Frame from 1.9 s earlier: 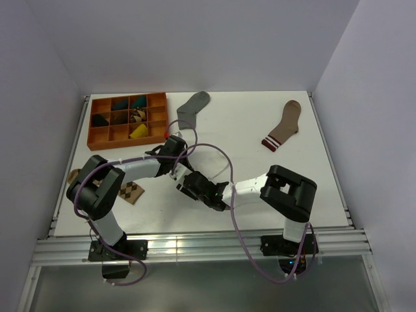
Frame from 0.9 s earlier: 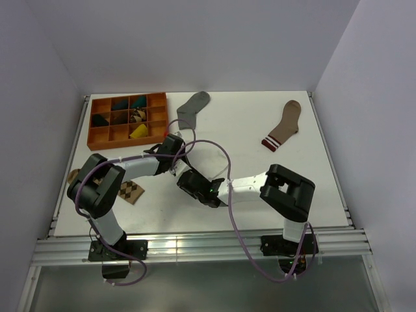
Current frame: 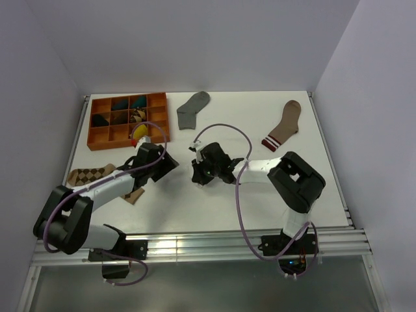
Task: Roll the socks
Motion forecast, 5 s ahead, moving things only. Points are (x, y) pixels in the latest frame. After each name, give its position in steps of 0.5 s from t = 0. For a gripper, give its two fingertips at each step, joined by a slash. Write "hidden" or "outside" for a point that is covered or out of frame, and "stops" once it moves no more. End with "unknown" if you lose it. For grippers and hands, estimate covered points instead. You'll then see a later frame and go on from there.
robot's left gripper: (166, 172)/(177, 164) (177, 175)/(188, 168) (187, 175)/(193, 170) (191, 172)/(191, 172) (191, 172)/(191, 172) (191, 172)/(191, 172) (191, 172)/(191, 172) (191, 172)/(191, 172) (180, 175)/(189, 170) (179, 174)/(189, 168) (185, 174)/(193, 169)
robot's right gripper: (194, 180)/(194, 180) (195, 184)/(195, 184) (196, 184)/(196, 184) (197, 181)/(199, 181) (195, 184)/(201, 177) (191, 191)/(197, 182) (192, 187)/(198, 180) (195, 183)/(195, 183) (196, 181)/(196, 181) stops

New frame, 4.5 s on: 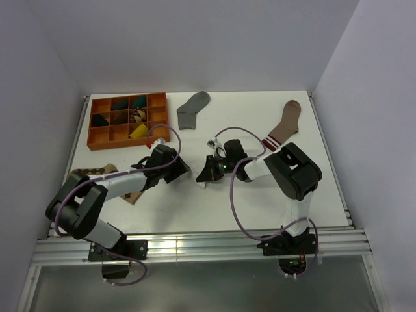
robot's left gripper: (179, 174)/(189, 168) (185, 174)/(193, 169) (186, 174)/(194, 168) (190, 172)/(191, 171) (190, 171)/(192, 170) (191, 171)/(192, 170) (191, 171)/(192, 170) (191, 171)/(192, 170) (183, 172)/(190, 168) (172, 174)/(183, 166) (173, 176)/(183, 168)
robot's right gripper: (197, 180)/(197, 180) (199, 180)/(199, 180) (198, 179)/(198, 179) (198, 178)/(200, 178) (198, 177)/(205, 171) (194, 185)/(200, 177) (195, 184)/(202, 176) (196, 181)/(201, 177) (198, 178)/(198, 178) (194, 177)/(194, 177) (192, 178)/(192, 178)

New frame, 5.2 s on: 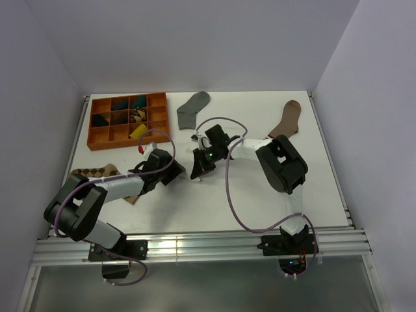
robot's left gripper: (175, 175)/(183, 168) (180, 172)/(183, 169) (183, 169)/(186, 168) (185, 170)/(188, 168) (186, 170)/(189, 168) (185, 170)/(190, 168) (170, 175)/(181, 168) (173, 172)/(183, 164) (175, 172)/(184, 165) (180, 167)/(183, 165) (181, 167)/(184, 166)
robot's right gripper: (192, 178)/(192, 178) (192, 178)/(192, 178) (194, 179)/(200, 174) (188, 179)/(196, 170) (191, 181)/(197, 174) (194, 177)/(194, 177) (194, 173)/(194, 173) (191, 174)/(191, 174) (191, 174)/(191, 174) (192, 173)/(192, 173) (192, 178)/(199, 172)

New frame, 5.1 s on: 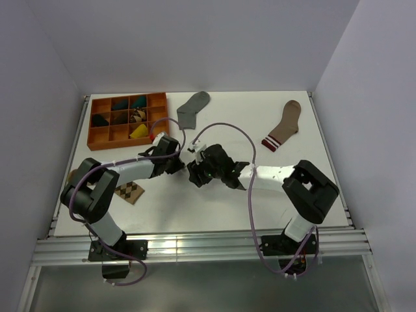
robot's left gripper: (181, 167)/(184, 166) (181, 169)/(184, 167) (181, 169)/(184, 168) (176, 173)/(188, 166) (172, 174)/(184, 167) (174, 171)/(184, 164) (178, 169)/(183, 166) stops
robot's right gripper: (190, 179)/(198, 171) (186, 182)/(194, 172) (190, 179)/(190, 178) (192, 174)/(192, 174) (194, 173)/(194, 173) (192, 174)/(192, 174) (193, 174)/(193, 174) (194, 175)/(200, 170) (187, 177)/(196, 168) (187, 180)/(193, 172) (191, 175)/(191, 175)

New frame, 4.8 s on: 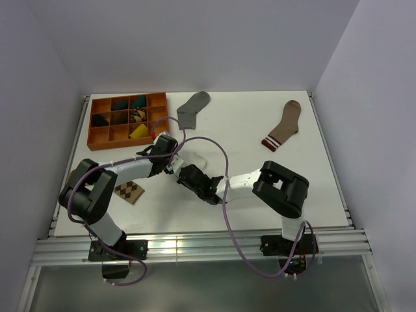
robot's left gripper: (181, 169)/(184, 167) (168, 171)/(182, 164) (168, 173)/(180, 165) (172, 176)/(182, 169) (180, 172)/(181, 171) (183, 169)/(185, 169) (184, 170)/(186, 169) (184, 169)/(186, 169) (185, 170)/(187, 169) (186, 170)/(188, 169) (181, 171)/(192, 166)

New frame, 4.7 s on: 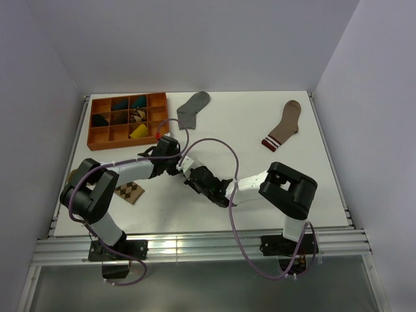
robot's left gripper: (186, 170)/(188, 169) (175, 173)/(187, 167) (174, 174)/(183, 168) (180, 169)/(181, 169) (181, 168)/(182, 168) (181, 169)/(182, 168) (178, 170)/(185, 167) (171, 175)/(183, 168) (170, 175)/(180, 167) (169, 175)/(177, 167) (175, 169)/(177, 167)
robot's right gripper: (194, 177)/(194, 177) (193, 175)/(193, 175) (190, 176)/(191, 176) (190, 177)/(195, 175) (186, 178)/(194, 169) (186, 181)/(191, 174) (189, 177)/(189, 177) (193, 174)/(193, 174) (189, 174)/(189, 174) stops

